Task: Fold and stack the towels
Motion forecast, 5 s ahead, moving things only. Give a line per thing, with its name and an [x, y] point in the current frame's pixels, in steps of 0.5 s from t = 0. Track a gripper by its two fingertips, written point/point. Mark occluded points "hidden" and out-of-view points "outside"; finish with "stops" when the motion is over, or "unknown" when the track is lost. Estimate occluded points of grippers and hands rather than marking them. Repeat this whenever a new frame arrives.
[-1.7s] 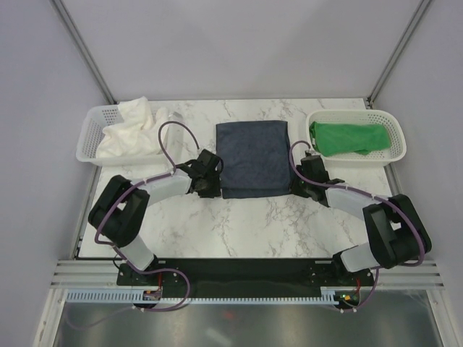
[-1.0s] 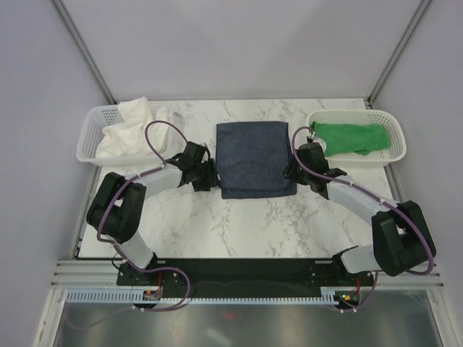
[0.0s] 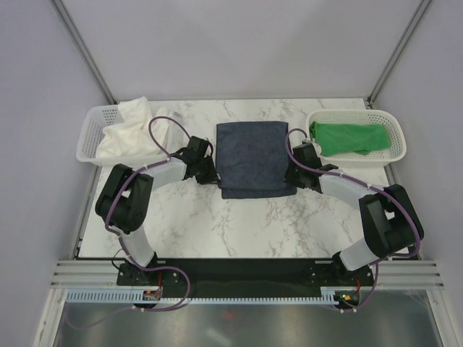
dark blue towel: [255, 159] [255, 159] [256, 161] [257, 165] [258, 169] [258, 172] [258, 173] [258, 173] [257, 174] [256, 181] [255, 185]
robot's left gripper: [218, 182]/[219, 181] [220, 178]/[220, 178] [221, 170]/[221, 170] [224, 194]/[224, 194] [227, 182]/[227, 182] [221, 197]/[221, 197] [223, 206]/[223, 206] [217, 204]/[227, 201] [224, 209]/[224, 209] [214, 216]/[214, 216] [209, 218]/[217, 216]
robot's right gripper: [284, 179]/[291, 181] [288, 178]/[288, 178] [294, 166]/[294, 166] [296, 188]/[296, 188] [296, 173]/[296, 173] [302, 181]/[302, 181] [298, 194]/[299, 194] [297, 188]/[306, 190] [298, 199]/[298, 199] [296, 215]/[296, 215] [294, 218]/[302, 222]

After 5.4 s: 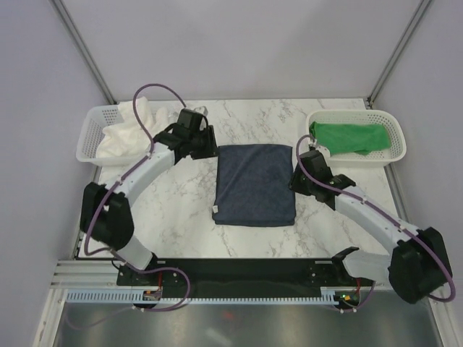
robot's left gripper: [210, 156]/[219, 155] [214, 147]/[223, 147] [216, 149]/[222, 149] [219, 147]/[219, 147] [219, 147]/[219, 147] [209, 149]/[217, 149] [209, 210]/[217, 210] [205, 218]/[216, 216] [212, 218]/[220, 216] [218, 217]/[218, 217] [216, 219]/[216, 219]
robot's right gripper: [290, 184]/[296, 186] [292, 207]/[299, 209] [292, 217]/[297, 219] [295, 220]/[295, 220] [298, 222]/[298, 222] [297, 209]/[299, 210] [284, 208]/[287, 208] [284, 224]/[287, 225] stops

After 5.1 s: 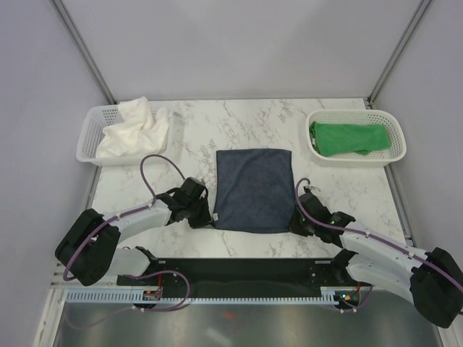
dark blue towel: [255, 191] [254, 193] [254, 193] [254, 193] [254, 193] [254, 193] [254, 192] [254, 191] [254, 189] [249, 185] [243, 181]
robot's left gripper: [214, 226]/[214, 226] [213, 206]/[224, 203] [209, 148]/[220, 149] [214, 149]/[224, 151] [213, 145]/[222, 147] [216, 150]/[222, 152] [219, 152]/[221, 153] [220, 155]/[220, 155] [216, 148]/[216, 148] [203, 135]/[203, 135] [194, 155]/[194, 155]
robot's right gripper: [286, 227]/[289, 228] [276, 209]/[289, 212] [279, 146]/[292, 145] [283, 151]/[292, 149] [282, 156]/[291, 153] [284, 158]/[290, 156] [280, 155]/[287, 154] [281, 155]/[285, 155] [288, 149]/[288, 149] [283, 139]/[283, 139] [301, 156]/[301, 156]

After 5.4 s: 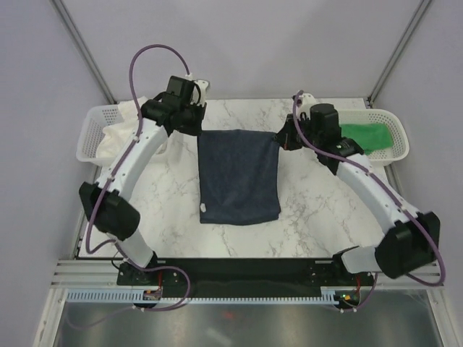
dark blue towel: [239, 177] [235, 161] [234, 157] [234, 160] [232, 172] [234, 174] stops
robot's left gripper: [200, 132]/[200, 132] [206, 118]/[206, 118] [205, 112]/[205, 112] [194, 126]/[194, 126] [191, 152]/[191, 152] [193, 162]/[193, 162] [185, 166]/[193, 169] [208, 156]/[216, 158] [207, 152]/[215, 153] [198, 173]/[205, 172] [198, 187]/[205, 185]
robot's right gripper: [275, 138]/[275, 138] [270, 125]/[270, 125] [268, 121]/[268, 121] [266, 137]/[266, 137] [268, 163]/[268, 163] [268, 177]/[268, 177] [269, 190]/[276, 187] [262, 184]/[267, 184] [272, 181]/[277, 181] [270, 164]/[274, 165] [268, 159]/[276, 160]

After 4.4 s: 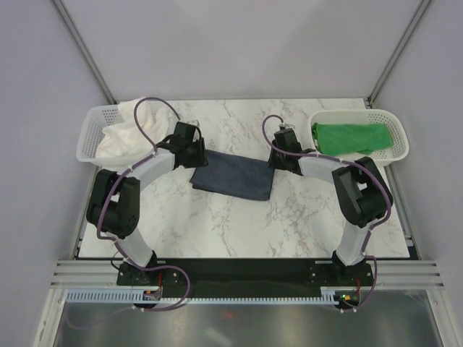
dark blue towel: [234, 175] [234, 176] [236, 176] [235, 176] [234, 176] [243, 169] [252, 162] [266, 155] [287, 142] [314, 131] [327, 130]
robot's left gripper: [200, 165]/[207, 164] [197, 186]/[203, 184] [200, 188]/[208, 186] [194, 168]/[204, 167] [187, 170]/[198, 169] [186, 171]/[197, 171] [186, 171]/[196, 171] [185, 171]/[196, 171] [185, 171]/[196, 171] [187, 171]/[198, 171] [191, 173]/[201, 173]
robot's right gripper: [269, 163]/[274, 163] [270, 160]/[275, 160] [267, 155]/[281, 158] [262, 177]/[274, 181] [266, 180]/[267, 180] [276, 158]/[276, 158] [282, 141]/[282, 141] [294, 140]/[294, 140] [312, 123]/[312, 123] [343, 114]/[343, 114] [359, 126]/[359, 126]

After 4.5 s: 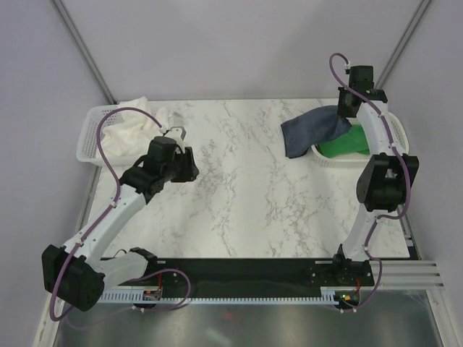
dark blue towel: [315, 130] [328, 130] [340, 130] [350, 135] [355, 137] stops
white towel: [135, 132] [135, 132] [135, 132] [135, 132] [135, 132] [135, 132] [137, 127] [150, 96] [163, 66] [194, 98] [227, 176]
robot's left gripper: [187, 171]/[198, 171] [191, 173]/[201, 174] [192, 174]/[202, 174] [193, 176]/[203, 176] [193, 177]/[203, 177] [187, 143]/[199, 141] [126, 131]/[141, 123] [143, 126]/[143, 125] [137, 65]/[137, 65] [203, 97]/[203, 97] [235, 168]/[243, 166]
robot's right gripper: [344, 115]/[344, 115] [360, 126]/[360, 126] [377, 127]/[377, 127] [384, 133]/[384, 133] [385, 131]/[395, 133] [381, 106]/[393, 110] [314, 138]/[330, 147] [301, 135]/[319, 143] [299, 130]/[316, 137] [303, 137]/[322, 145] [294, 159]/[314, 165]

